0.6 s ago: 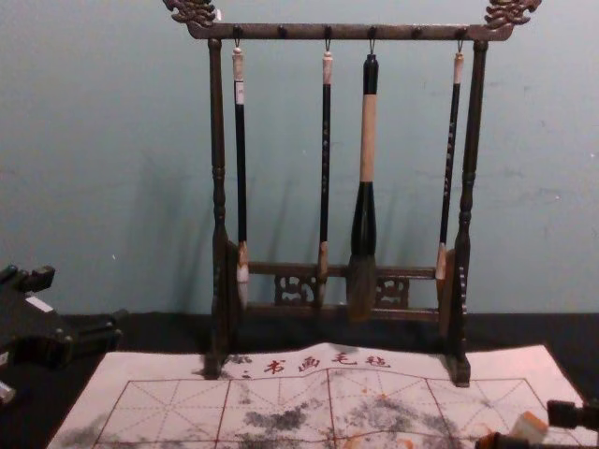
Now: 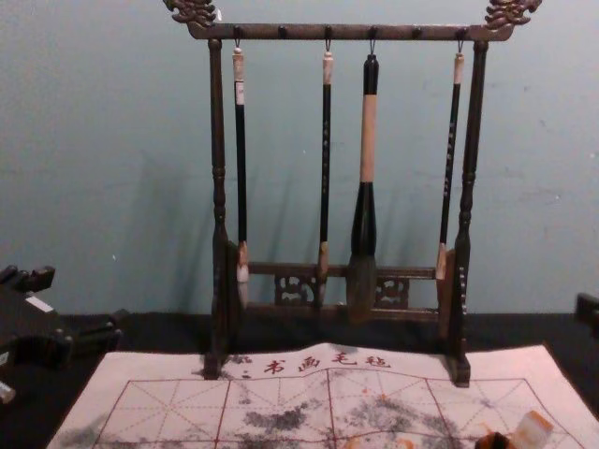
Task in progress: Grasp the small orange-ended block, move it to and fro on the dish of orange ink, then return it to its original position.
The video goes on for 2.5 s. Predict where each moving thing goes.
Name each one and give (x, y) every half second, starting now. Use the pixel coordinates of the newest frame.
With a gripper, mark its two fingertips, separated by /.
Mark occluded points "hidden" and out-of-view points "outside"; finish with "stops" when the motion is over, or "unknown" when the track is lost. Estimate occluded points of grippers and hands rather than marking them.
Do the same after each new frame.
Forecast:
robot's right gripper: (585, 303)/outside outside (591, 399)/outside stops

